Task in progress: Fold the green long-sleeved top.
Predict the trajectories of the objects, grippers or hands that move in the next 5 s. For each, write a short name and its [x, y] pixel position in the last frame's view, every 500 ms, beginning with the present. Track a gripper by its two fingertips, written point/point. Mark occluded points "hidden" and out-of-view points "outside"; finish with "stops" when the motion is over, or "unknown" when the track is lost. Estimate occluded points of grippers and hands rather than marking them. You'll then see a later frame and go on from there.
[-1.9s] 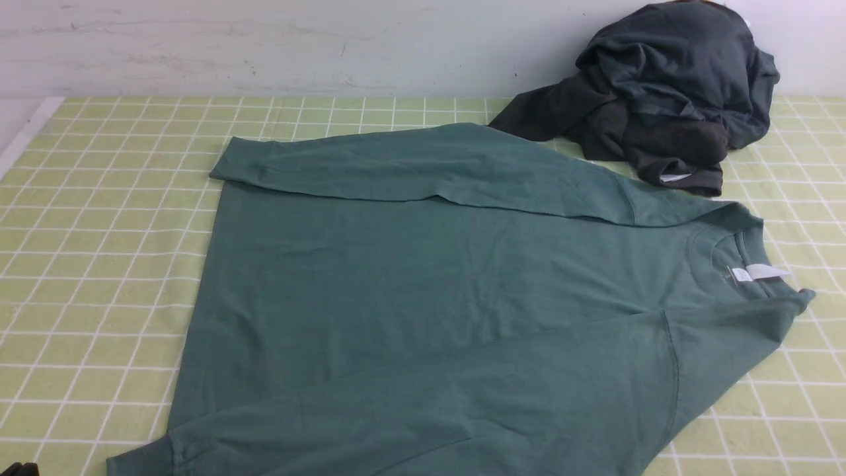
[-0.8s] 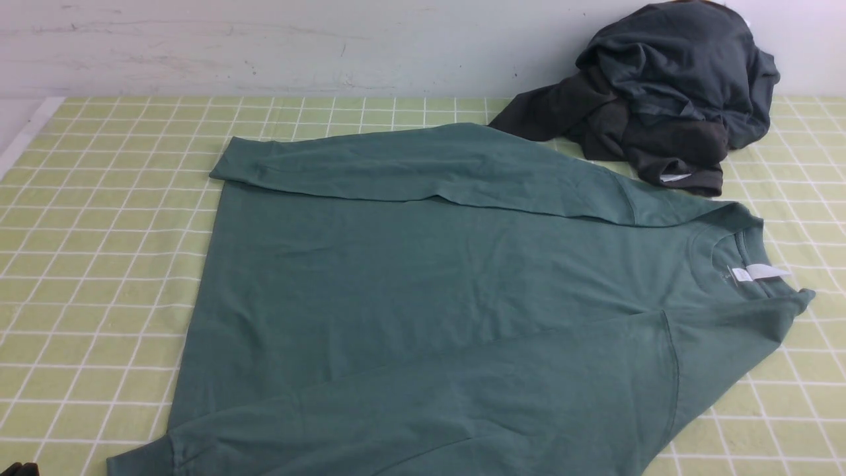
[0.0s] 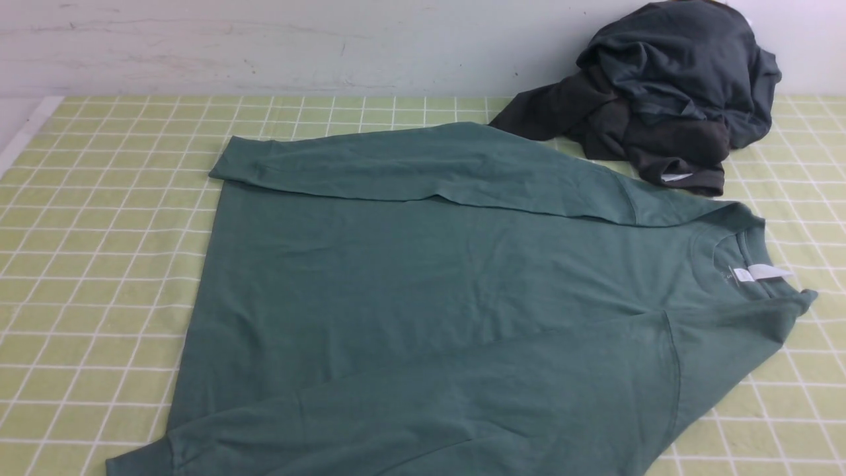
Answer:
green long-sleeved top: [456, 317] [456, 317] [456, 317] [452, 314] [446, 309] [439, 304] [445, 306] [447, 307] [447, 307] [447, 310] [447, 314]
robot's left gripper: outside outside outside [90, 471]/[135, 467] [123, 396]/[124, 396] [138, 170]/[140, 170] [206, 200]/[207, 200] [204, 189]/[225, 193] [208, 162]/[247, 160] [228, 163]/[230, 162] [214, 137]/[215, 137]
robot's right gripper: outside outside [682, 344]/[682, 344] [622, 414]/[622, 414] [620, 406]/[620, 406] [645, 375]/[645, 375] [670, 360]/[670, 360] [664, 345]/[664, 345] [649, 363]/[649, 363] [644, 368]/[644, 368] [661, 347]/[661, 347]

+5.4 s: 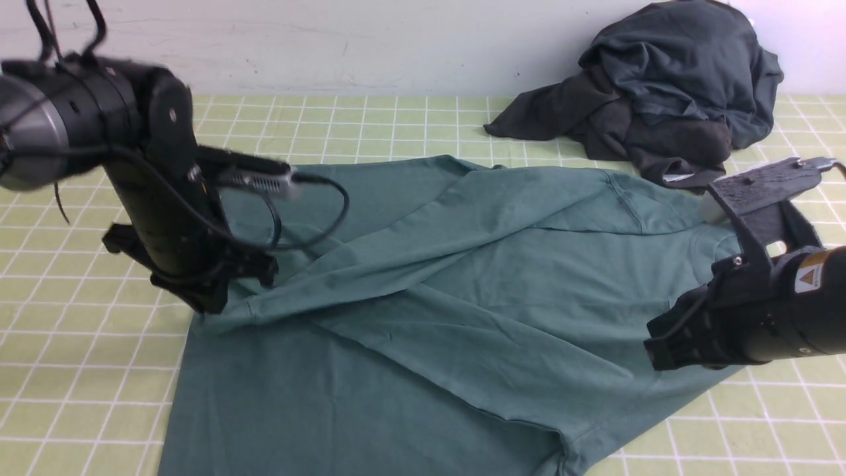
green long-sleeved top: [447, 317] [447, 317] [447, 317] [447, 317] [446, 317] [442, 287] [437, 249] [438, 216] [453, 218] stops
robot's left gripper: [216, 308]/[223, 310] [177, 410]/[217, 438] outside outside outside outside [189, 295]/[190, 296] [221, 118]/[222, 118] [226, 129]/[248, 136] [242, 168]/[243, 168] [211, 185]/[211, 185]
robot's right gripper: [659, 335]/[659, 335] [661, 370]/[661, 370] [639, 391]/[639, 391] [624, 324]/[625, 324] [717, 438]/[711, 404] [683, 393]/[682, 382] [689, 261]/[690, 259] [617, 158]/[618, 157] [631, 166]/[648, 155] [647, 234]/[648, 234] [738, 223]/[757, 226]

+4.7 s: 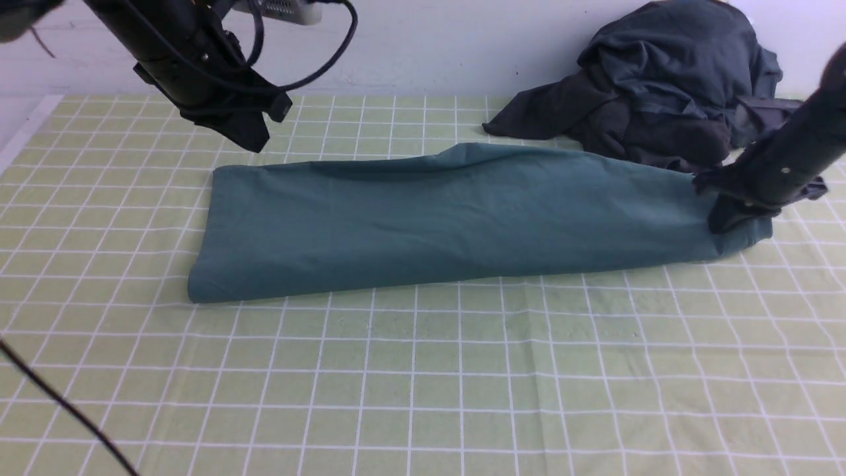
green long-sleeved top: [457, 221] [457, 221] [455, 221] [449, 220] [442, 220] [436, 219] [431, 229] stops
robot's left gripper: [268, 146]/[268, 146] [107, 267]/[107, 267] outside outside [40, 285]/[40, 285] [55, 290]/[55, 290] [60, 290]/[60, 290] [58, 236]/[58, 236] outside outside outside
robot's right gripper: [711, 233]/[712, 233] [733, 218]/[776, 224] [729, 241]/[737, 243] outside [526, 51]/[529, 51] [335, 142]/[340, 141] [309, 157]/[331, 153] [279, 252]/[279, 252] [433, 41]/[433, 41] [688, 135]/[689, 135] [788, 438]/[788, 438]

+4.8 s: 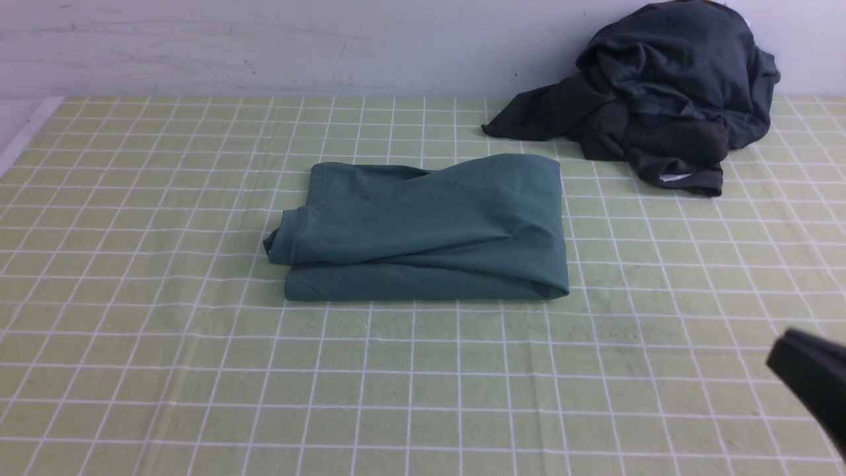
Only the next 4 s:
robot's left gripper: outside outside outside outside outside [42, 414]/[45, 416] outside outside outside
robot's right gripper: [787, 335]/[787, 335] [797, 451]/[798, 450] [824, 451]/[824, 451] outside stops

